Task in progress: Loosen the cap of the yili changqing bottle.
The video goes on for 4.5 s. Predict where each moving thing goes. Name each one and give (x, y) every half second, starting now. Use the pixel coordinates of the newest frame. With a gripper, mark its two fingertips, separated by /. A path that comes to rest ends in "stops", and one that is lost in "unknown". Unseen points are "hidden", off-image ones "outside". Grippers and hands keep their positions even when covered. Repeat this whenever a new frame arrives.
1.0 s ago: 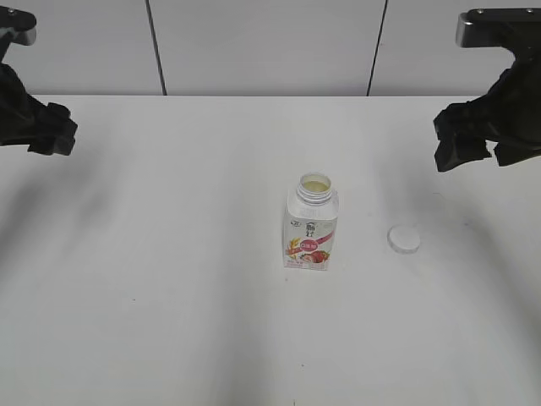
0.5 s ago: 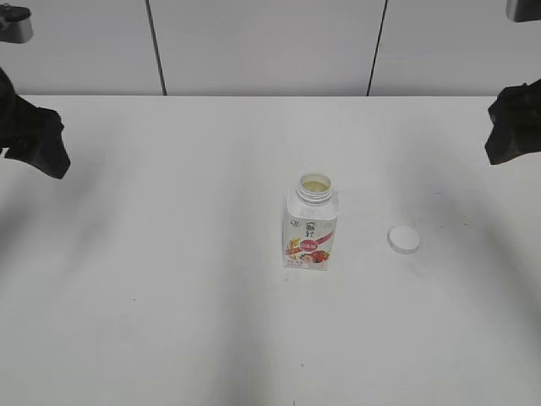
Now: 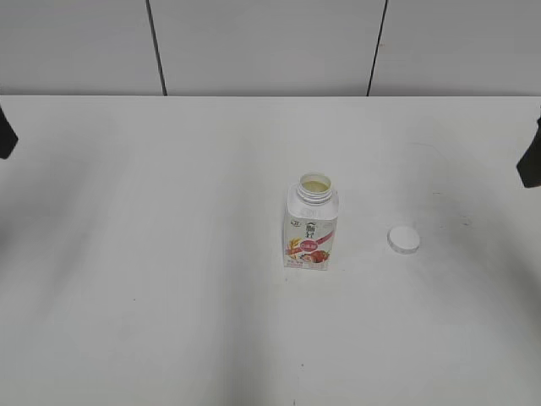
robot's right gripper: (531, 176)/outside outside outside outside outside stops

